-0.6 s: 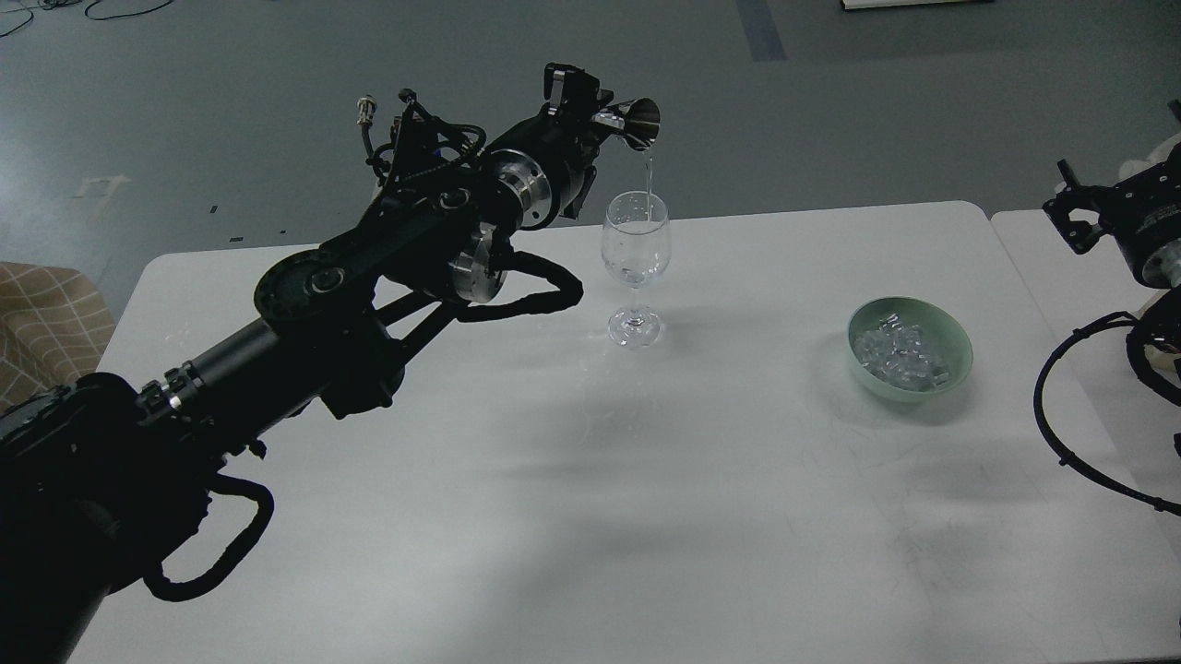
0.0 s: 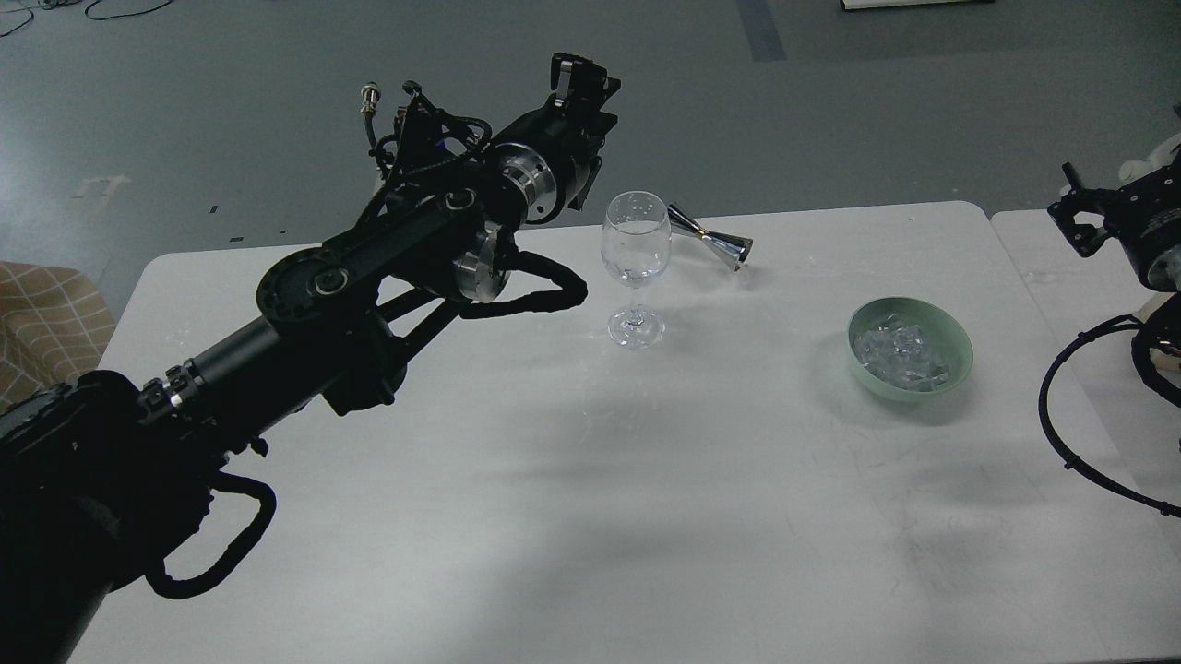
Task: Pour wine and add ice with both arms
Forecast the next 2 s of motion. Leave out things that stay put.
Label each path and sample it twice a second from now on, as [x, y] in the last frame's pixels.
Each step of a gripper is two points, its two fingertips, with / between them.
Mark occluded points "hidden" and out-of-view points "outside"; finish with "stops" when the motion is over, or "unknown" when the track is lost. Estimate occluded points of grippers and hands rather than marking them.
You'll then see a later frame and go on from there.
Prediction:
metal jigger: [709, 236] [748, 207] hidden hidden hidden
robot's left gripper: [613, 76]/[611, 108] outside/[545, 55] [381, 70]/[450, 131] [336, 125]/[417, 168] [284, 171]/[369, 202]
robot's right gripper: [1176, 114]/[1074, 167] outside/[1087, 165] outside/[1094, 157] outside/[1114, 158] outside/[1125, 152]

